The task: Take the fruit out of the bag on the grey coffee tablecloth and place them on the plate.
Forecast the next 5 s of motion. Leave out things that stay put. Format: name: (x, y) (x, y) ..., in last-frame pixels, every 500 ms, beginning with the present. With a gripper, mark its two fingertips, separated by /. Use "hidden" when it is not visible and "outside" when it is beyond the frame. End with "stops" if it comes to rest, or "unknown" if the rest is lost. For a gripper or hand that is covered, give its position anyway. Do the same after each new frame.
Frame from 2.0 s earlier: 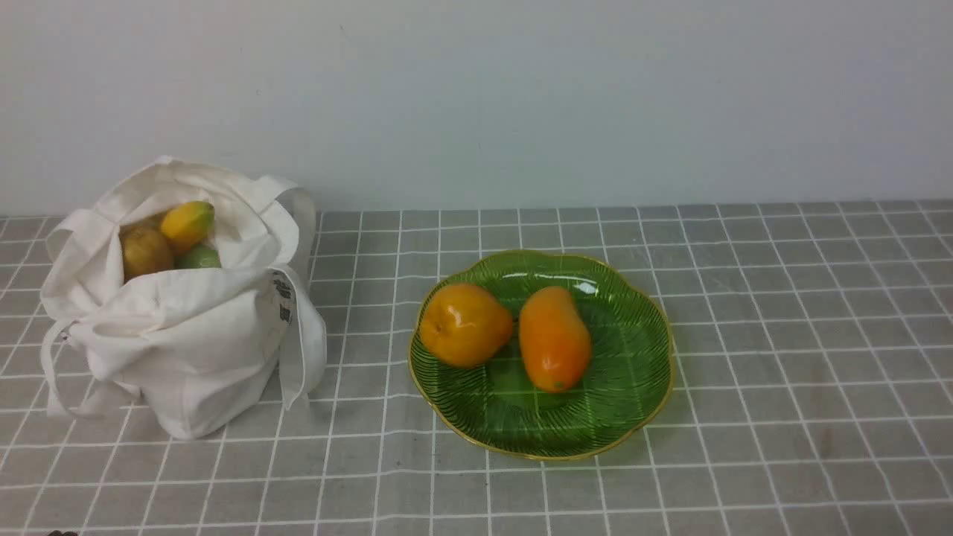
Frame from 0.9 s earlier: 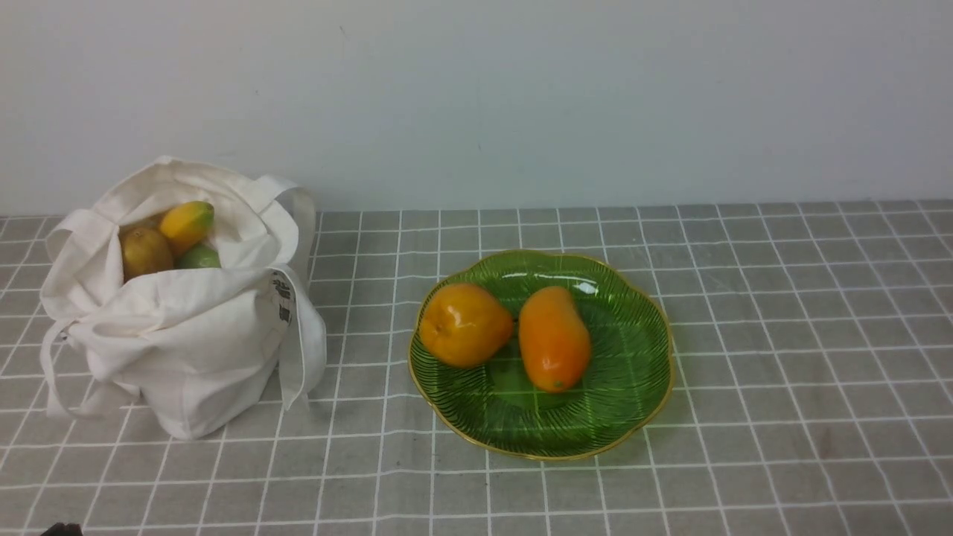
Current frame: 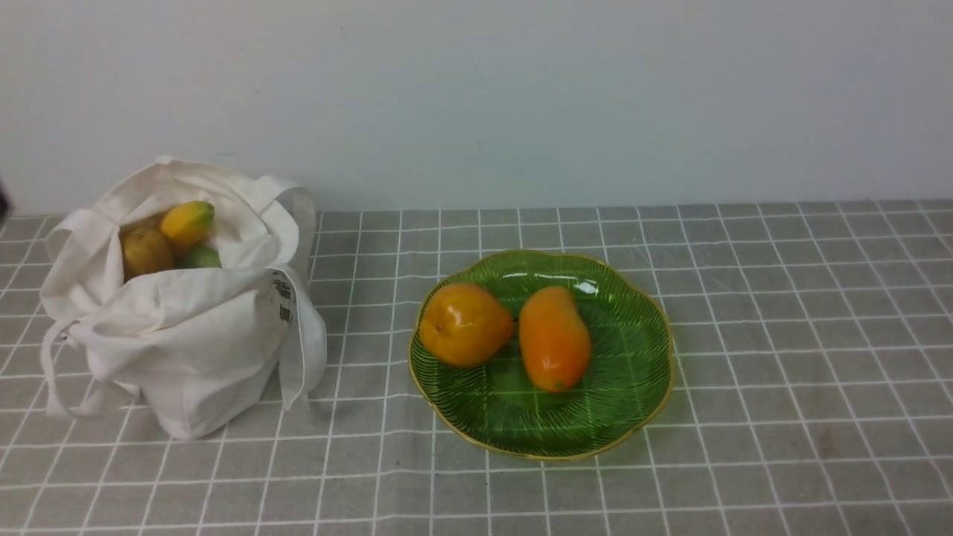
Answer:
yellow banana: (164, 262) (164, 262) (163, 263) (161, 264) (159, 265) (157, 261) (135, 234) (45, 191) (167, 243) (200, 235) (217, 259)
white cloth tote bag: (183, 298) (183, 298) (183, 298) (181, 298) (180, 298) (185, 297) (190, 290) (122, 274) (155, 310) (210, 316) (209, 326)
brown oval fruit: (147, 256) (147, 256) (147, 256) (147, 253) (147, 251) (153, 252) (168, 264) hidden (238, 307) hidden hidden
reddish fruit: hidden hidden hidden hidden hidden hidden (177, 300) (161, 258) (201, 277) (256, 283) (259, 295)
small yellow fruit: hidden hidden hidden hidden hidden hidden hidden hidden (243, 293) (304, 299) (297, 308)
robot's left gripper: outside (153, 180)/(153, 180) (199, 188)/(216, 194) (184, 205)/(231, 227) (184, 198)/(208, 211) (174, 201)/(212, 226) (138, 163)/(165, 184) (22, 109)/(62, 130) (151, 185)/(184, 193) (184, 179)/(215, 185) (171, 197)/(217, 209)

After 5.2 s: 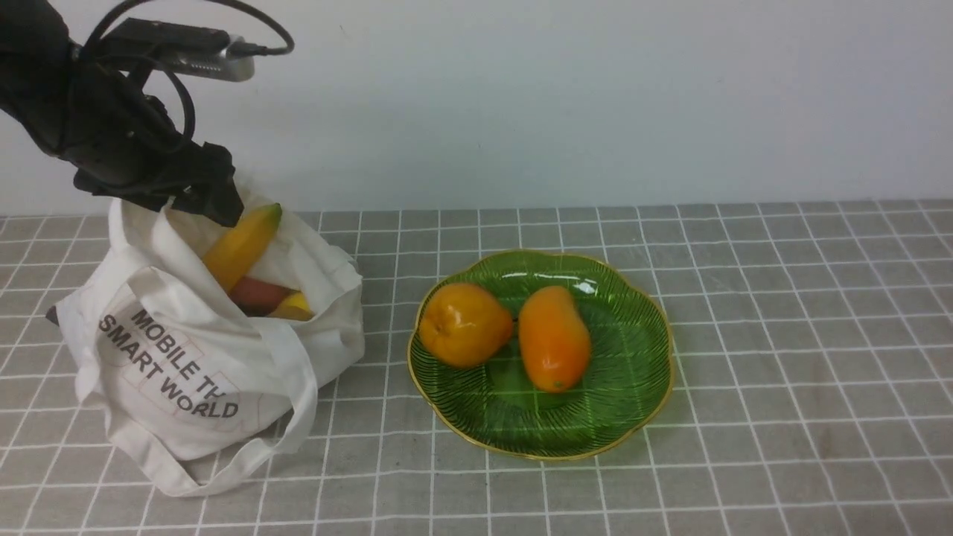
yellow banana: (223, 268) (225, 268) (224, 269) (211, 262) (175, 222) (176, 147) (269, 102) (437, 243) (513, 338) (543, 362) (544, 361)
white cloth tote bag: (209, 331) (210, 328) (210, 329) (209, 331) (204, 322) (217, 328) (230, 331) stops
orange mango: (554, 338) (554, 338) (554, 338) (554, 338) (554, 338) (554, 338) (554, 338) (554, 338) (575, 334) (606, 329) (601, 332)
reddish fruit: (261, 299) (264, 299) (263, 300) (258, 299) (240, 293) hidden hidden hidden hidden hidden hidden
robot's left gripper: (169, 200)/(231, 215) (257, 190)/(310, 221) (243, 228)/(294, 259) (225, 253)/(252, 266) (170, 153)/(204, 166) (165, 41)/(204, 49) outside (475, 150)/(507, 164) (505, 265)/(538, 273) (475, 228)/(537, 245) outside

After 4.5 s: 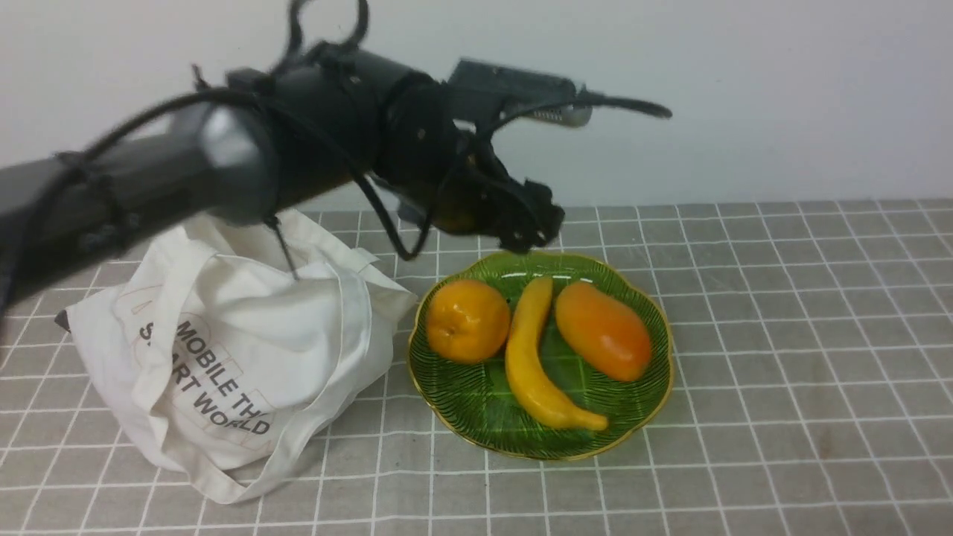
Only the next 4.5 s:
robot's left gripper: (471, 219)/(534, 237) outside outside outside outside outside stops

